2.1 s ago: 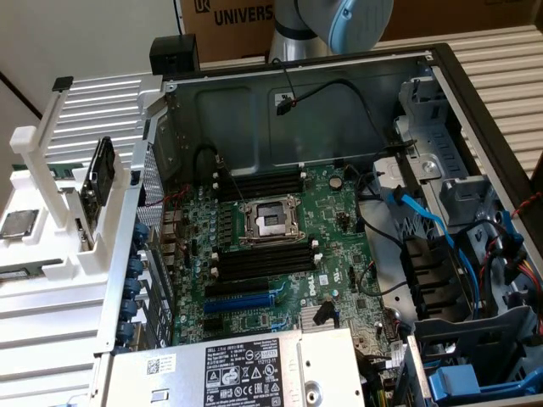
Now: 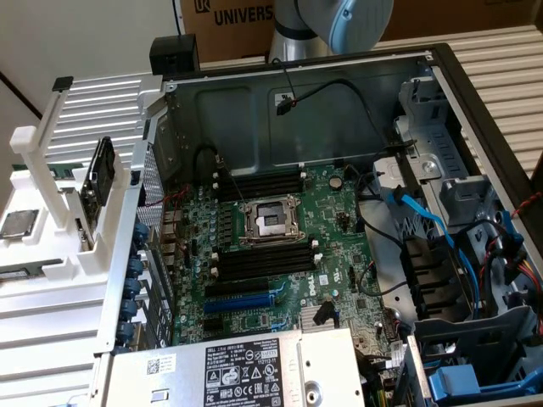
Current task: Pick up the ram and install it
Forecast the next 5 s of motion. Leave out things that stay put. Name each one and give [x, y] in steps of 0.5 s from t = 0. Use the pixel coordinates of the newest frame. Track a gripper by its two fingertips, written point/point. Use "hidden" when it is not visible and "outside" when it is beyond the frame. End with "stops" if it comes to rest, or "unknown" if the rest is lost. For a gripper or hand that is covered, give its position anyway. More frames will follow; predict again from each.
black robot gripper: outside outside outside outside outside outside [0, 217]/[0, 211] [2, 218]/[4, 212] [7, 218]/[9, 212] [11, 220]/[14, 214] [16, 225]/[18, 219]

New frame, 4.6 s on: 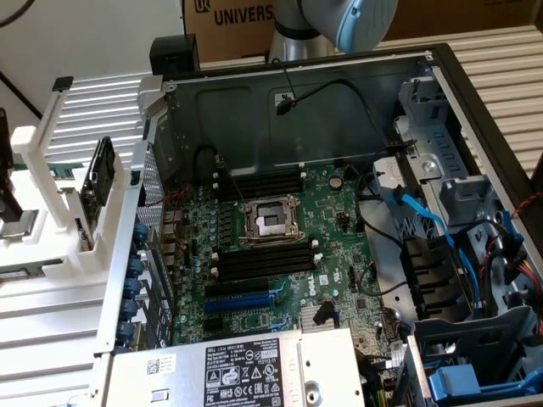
black robot gripper: [12, 220]/[14, 215] [17, 226]/[19, 220] [20, 232]/[22, 226] [22, 239]/[24, 233] [23, 247]/[25, 241] [21, 250]/[23, 244] [20, 253]/[22, 247] [19, 254]/[22, 248] [19, 257]/[23, 248] [19, 261]/[24, 248] [19, 264]/[25, 248]

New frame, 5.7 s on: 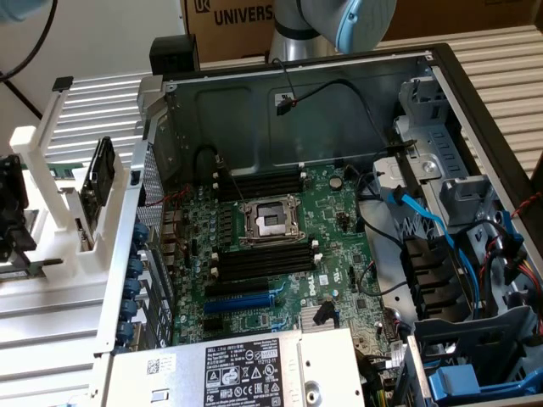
black robot gripper: [19, 268]/[26, 248] [20, 270]/[27, 250] [21, 271]/[27, 252] [21, 273]/[28, 254] [22, 274]/[28, 256] [23, 275]/[29, 257] stops

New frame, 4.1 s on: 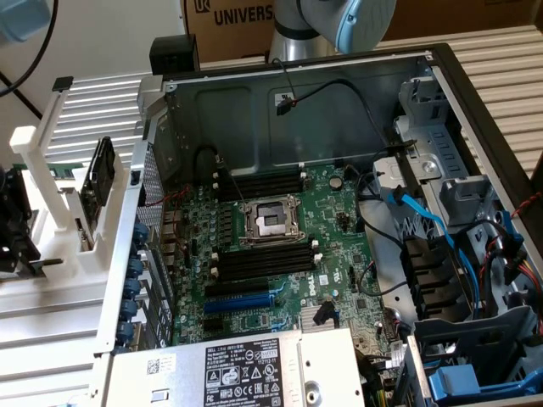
green RAM stick: [15, 270] [15, 270] [15, 270] [15, 270] [15, 270] [15, 268] [13, 262] [10, 254] [6, 244] [2, 235] [2, 226]
black robot gripper: [25, 277]/[31, 259] [25, 277]/[31, 259] [25, 277]/[31, 259] [25, 277]/[31, 259] [27, 274]/[30, 263] [27, 270]/[29, 264] [23, 264]/[25, 258] [15, 255]/[18, 249] [8, 245]/[10, 240] [2, 237]/[4, 231] outside

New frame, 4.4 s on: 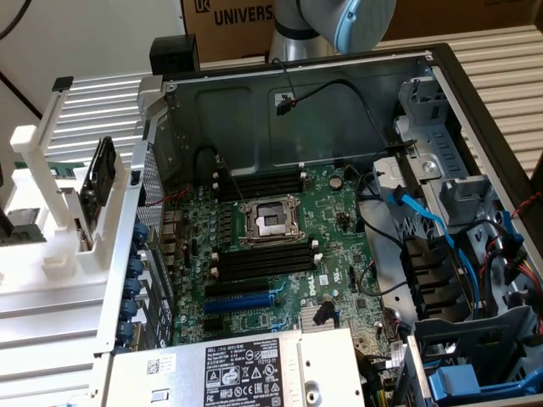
green RAM stick: [3, 237] [2, 228] [1, 219] [0, 210] [0, 202] [0, 195] [0, 184] [0, 173] [0, 156] [1, 141] [7, 130]
black robot gripper: [2, 237]/[4, 231] outside outside outside outside outside outside outside outside [3, 141]/[4, 136] [13, 130]/[16, 125]

